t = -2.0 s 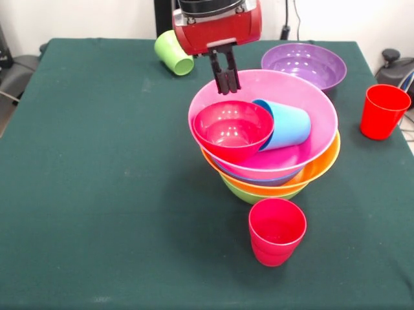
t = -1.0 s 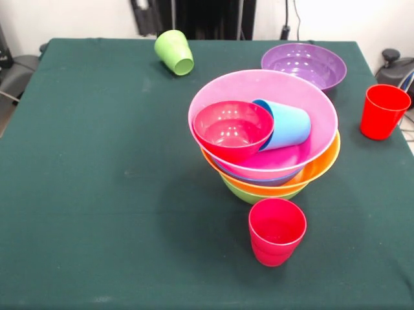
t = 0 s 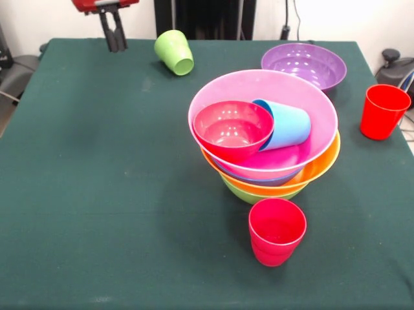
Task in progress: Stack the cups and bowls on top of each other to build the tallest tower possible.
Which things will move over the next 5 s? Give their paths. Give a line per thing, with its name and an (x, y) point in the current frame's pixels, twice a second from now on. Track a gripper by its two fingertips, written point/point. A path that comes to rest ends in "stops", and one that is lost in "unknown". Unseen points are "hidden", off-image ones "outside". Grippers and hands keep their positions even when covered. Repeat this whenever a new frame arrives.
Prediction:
gripper: (121, 49)/(121, 49) (139, 25)/(119, 31) (150, 39)/(129, 47) (181, 39)/(165, 47) (176, 14)/(160, 22) (166, 15)/(150, 21) (161, 19)/(147, 24) (152, 19)/(138, 22) (164, 24)/(154, 27) (179, 26)/(171, 30) (178, 28)/(169, 33)

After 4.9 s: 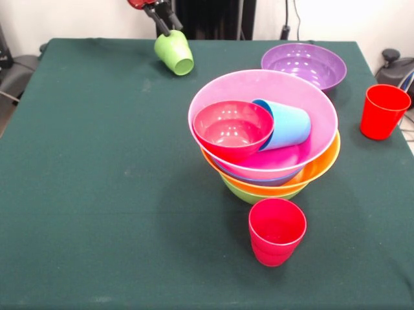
gripper: (180, 27)/(171, 31) (173, 31)/(164, 35) (171, 31)/(162, 34) (165, 28)/(156, 31) (163, 24)/(154, 28) (157, 28)/(148, 32) (150, 34)/(140, 39) (154, 38)/(145, 42) (161, 38)/(152, 43) (165, 39)/(156, 44) (165, 40)/(156, 45)

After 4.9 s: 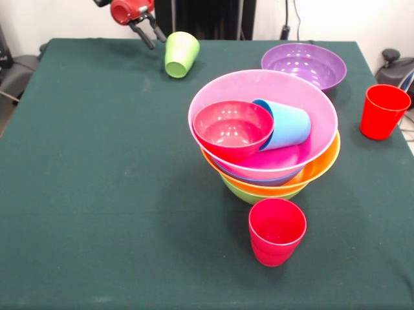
gripper: (165, 39)/(156, 45) (167, 41)/(159, 46) (171, 42)/(163, 47) (173, 41)/(166, 47) (174, 41)/(167, 47) (175, 40)/(168, 47) (177, 39)/(170, 45) (177, 38)/(168, 44) (175, 36)/(164, 41) (170, 34)/(158, 38) (173, 31)/(160, 35)

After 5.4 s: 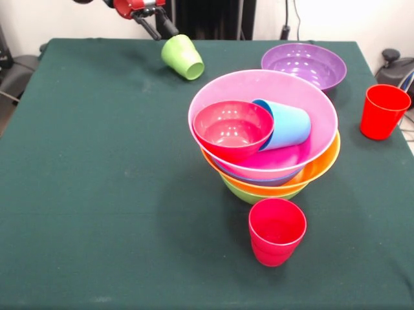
green cup: (182, 57) (181, 57) (192, 55) (192, 55) (188, 55) (192, 56) (190, 55) (190, 55) (196, 62) (210, 76) (224, 86)
gripper: (176, 32)/(163, 36) (174, 39)/(162, 42) (167, 40)/(155, 44) (162, 41)/(151, 44) (171, 41)/(161, 46) (186, 40)/(178, 47) (186, 40)/(179, 46) (184, 39)/(177, 46) (187, 44)/(177, 50) (197, 65)/(182, 71) (205, 71)/(188, 78)

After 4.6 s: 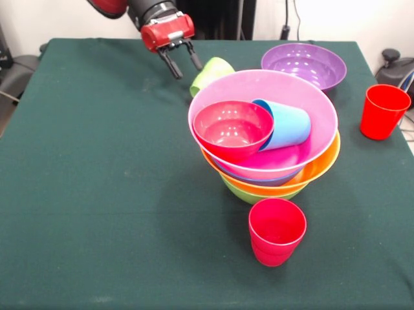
green cup: (213, 79) (226, 87) (231, 90) stops
gripper: (197, 64)/(182, 70) (205, 71)/(188, 78) (191, 72)/(174, 79) (188, 74)/(172, 81) (209, 70)/(191, 73) (209, 58)/(190, 59) (209, 55)/(190, 58) (236, 55)/(217, 59) (244, 49)/(226, 53) (243, 46)/(224, 49) (242, 47)/(224, 49)

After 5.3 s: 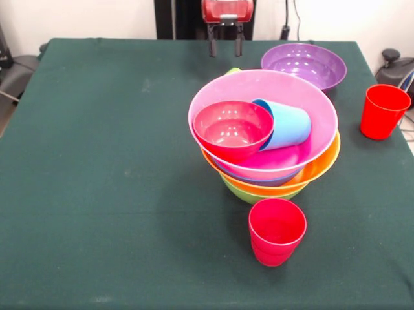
green cup: (231, 90) (231, 90) (231, 90) (231, 90) (230, 90) (230, 90) (227, 90) (223, 90) (222, 90) (215, 91) (212, 93)
gripper: (237, 56)/(218, 56) (231, 69)/(212, 68) (237, 71)/(218, 70) (240, 69)/(220, 67) (234, 70)/(214, 68) (235, 72)/(215, 69) (230, 72)/(210, 68) (224, 75)/(205, 71) (220, 78)/(200, 73) (214, 78)/(193, 71) (216, 76)/(194, 69)

